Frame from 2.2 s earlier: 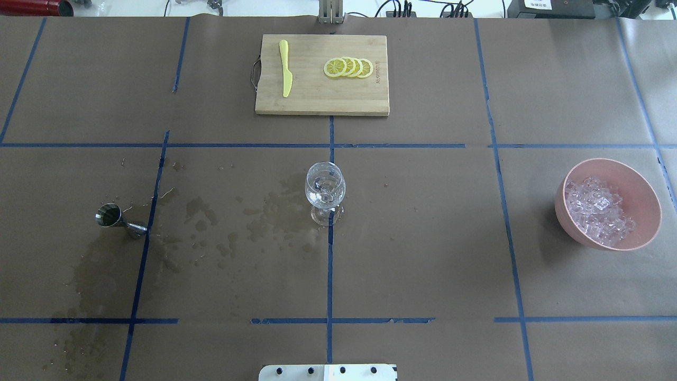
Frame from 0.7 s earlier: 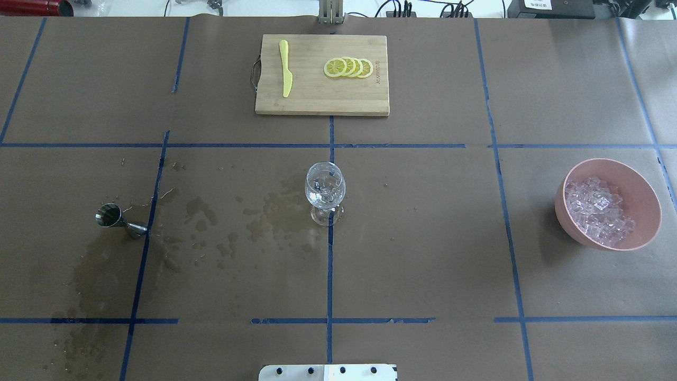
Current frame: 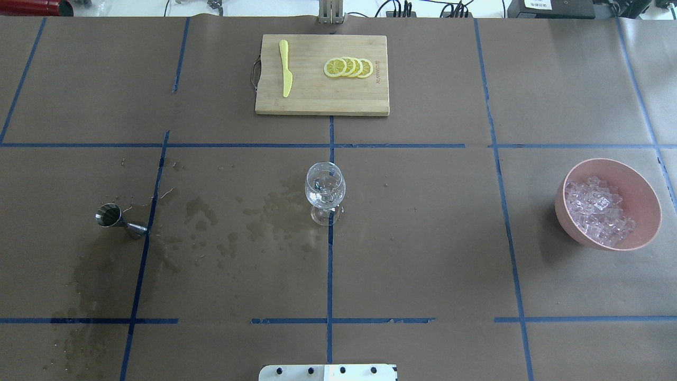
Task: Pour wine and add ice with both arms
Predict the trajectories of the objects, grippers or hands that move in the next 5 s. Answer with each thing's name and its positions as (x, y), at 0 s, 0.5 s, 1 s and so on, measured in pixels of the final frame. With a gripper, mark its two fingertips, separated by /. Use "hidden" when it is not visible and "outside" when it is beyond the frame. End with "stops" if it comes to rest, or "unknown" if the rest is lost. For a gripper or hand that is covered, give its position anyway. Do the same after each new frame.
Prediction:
robot's left gripper: outside outside outside/(17, 128) (37, 131)/(70, 150) (70, 163)/(107, 179) (84, 193)/(123, 206) (94, 206)/(133, 218) (104, 213)/(142, 224) (106, 216)/(139, 224) (118, 219)/(138, 224) (123, 221)/(141, 226)

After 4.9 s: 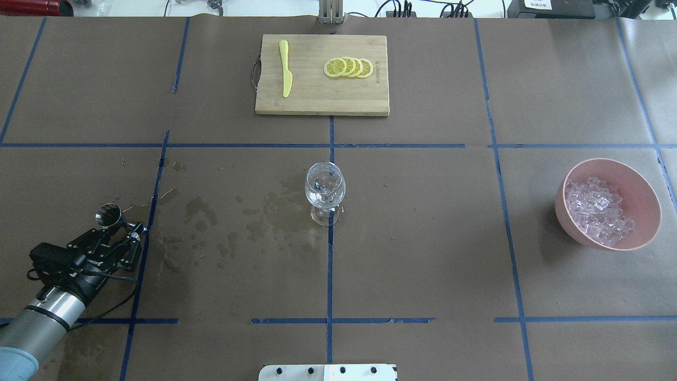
steel jigger: (120, 221) (120, 221) (120, 221) (118, 219) (115, 216) (114, 212) (140, 210) (189, 206) (234, 193) (273, 174) (289, 170)
robot's left gripper: (123, 221)/(141, 226) (121, 219)/(140, 224) (119, 218)/(137, 222) (123, 217)/(131, 219) (120, 214)/(129, 216) (118, 209)/(127, 212) (149, 210)/(158, 217) (205, 216)/(210, 225) (239, 192)/(244, 202) (272, 182)/(277, 191) (284, 178)/(289, 187)

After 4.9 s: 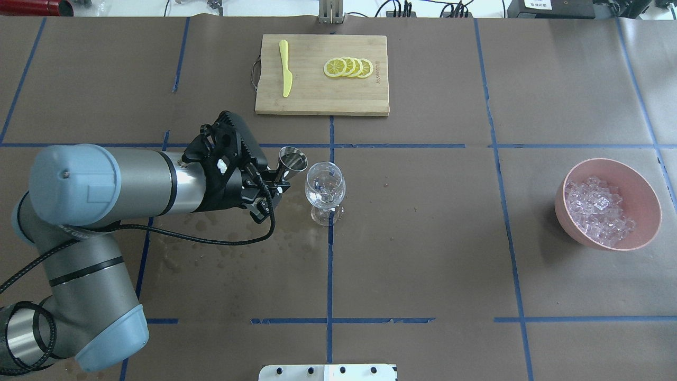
steel jigger: (288, 169) (291, 171) (290, 180) (290, 192) (292, 201) (292, 205) (292, 206) (294, 204) stops
robot's left gripper: (282, 178)/(288, 188) (283, 180)/(289, 189) (282, 182)/(288, 191) (285, 193)/(291, 202) (288, 204)/(294, 213) stops

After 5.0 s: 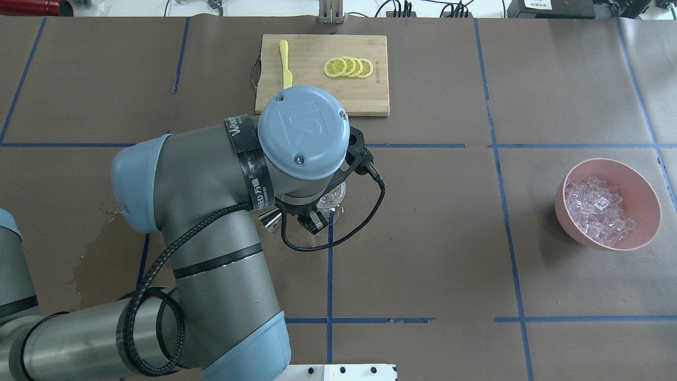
steel jigger: (295, 200) (296, 197) (295, 194) (295, 193) (288, 184) (280, 174) (271, 163) (226, 152) (160, 152) (107, 161) (93, 187)
robot's left gripper: (289, 203)/(295, 212) (286, 202)/(293, 212) (287, 198)/(293, 207) (283, 198)/(289, 208) (283, 198)/(289, 207) (283, 193)/(289, 202) (268, 163)/(275, 172) (232, 152)/(238, 161) (164, 163)/(171, 171) (103, 159)/(111, 166) (100, 187)/(108, 192)

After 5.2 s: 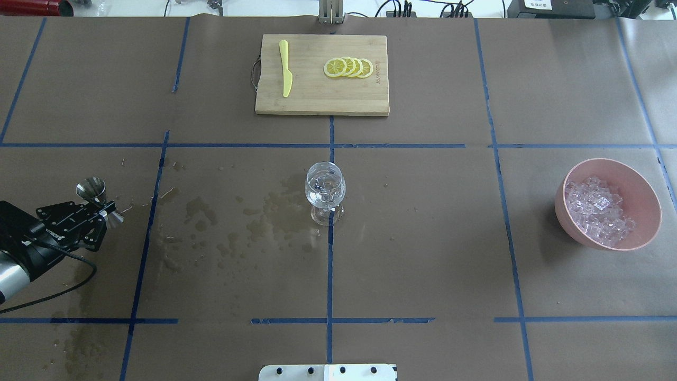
steel jigger: (99, 200) (97, 214) (103, 219) (109, 221) stops
robot's left gripper: (105, 199)/(113, 204) (102, 216)/(110, 219) (110, 218)/(118, 221) (116, 219)/(125, 222) (117, 221)/(125, 224) (116, 221)/(126, 224) (108, 220)/(132, 228) (95, 218)/(132, 230) (89, 211)/(126, 222) (88, 204)/(125, 215) (78, 194)/(117, 210)

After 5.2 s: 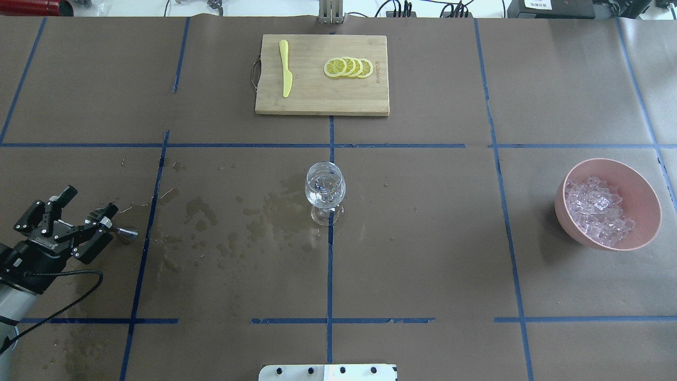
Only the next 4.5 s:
robot's left gripper: (75, 187)/(114, 204) (65, 144)/(106, 169) (35, 101)/(72, 129) outside/(0, 88) outside outside outside outside outside outside

